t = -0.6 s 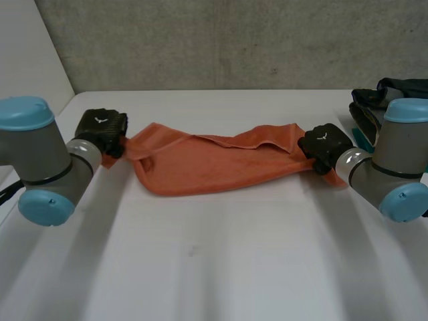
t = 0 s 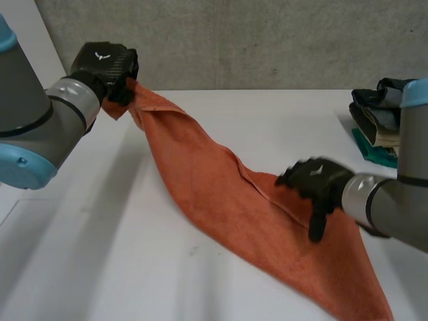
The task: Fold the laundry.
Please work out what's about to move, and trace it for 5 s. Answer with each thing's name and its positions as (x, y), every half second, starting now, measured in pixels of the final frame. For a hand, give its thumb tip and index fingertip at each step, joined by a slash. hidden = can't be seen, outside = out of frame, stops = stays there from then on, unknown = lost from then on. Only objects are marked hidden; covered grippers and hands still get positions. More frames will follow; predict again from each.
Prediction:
orange towel: (257, 211) (253, 195) (246, 172) (235, 121) (232, 77) (224, 108) (215, 140) (210, 159) (212, 162) stops
left robot hand: (127, 99)/(132, 86) (116, 77)/(121, 57) (106, 60)/(111, 38) (99, 63)/(105, 50) (93, 76)/(99, 60) (90, 123)/(101, 101) (86, 170)/(103, 142) (82, 203)/(103, 171) (87, 210)/(108, 182) (100, 204)/(117, 182) (108, 203)/(124, 183)
right robot hand: (314, 239)/(277, 183) (311, 199)/(290, 164) (315, 152)/(306, 134) (339, 94)/(326, 76) (323, 106)/(315, 87) (325, 139)/(319, 121) (327, 172)/(322, 154) (335, 186)/(330, 171) (340, 192)/(333, 180) (337, 202)/(330, 189) (335, 204)/(328, 192)

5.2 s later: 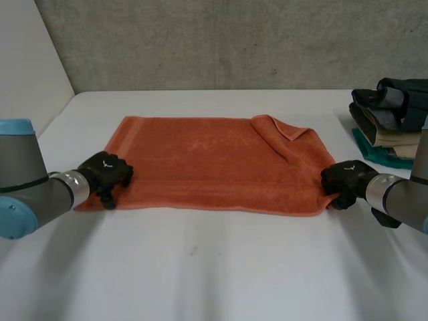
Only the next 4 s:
orange towel: (213, 165) (213, 166) (213, 166) (217, 170) (223, 197) (216, 90) (212, 80) (221, 164) (227, 198)
left robot hand: (110, 206)/(126, 185) (115, 209)/(134, 185) (120, 207)/(140, 184) (120, 192)/(132, 180) (108, 206)/(121, 197) outside (105, 129)/(114, 118) (104, 165)/(115, 155) (103, 192)/(116, 183)
right robot hand: (334, 205)/(327, 193) (334, 206)/(327, 193) (334, 207)/(326, 194) (341, 210)/(330, 196) (373, 223)/(346, 205) outside (330, 138)/(320, 125) (354, 178)/(335, 163) (372, 208)/(346, 192)

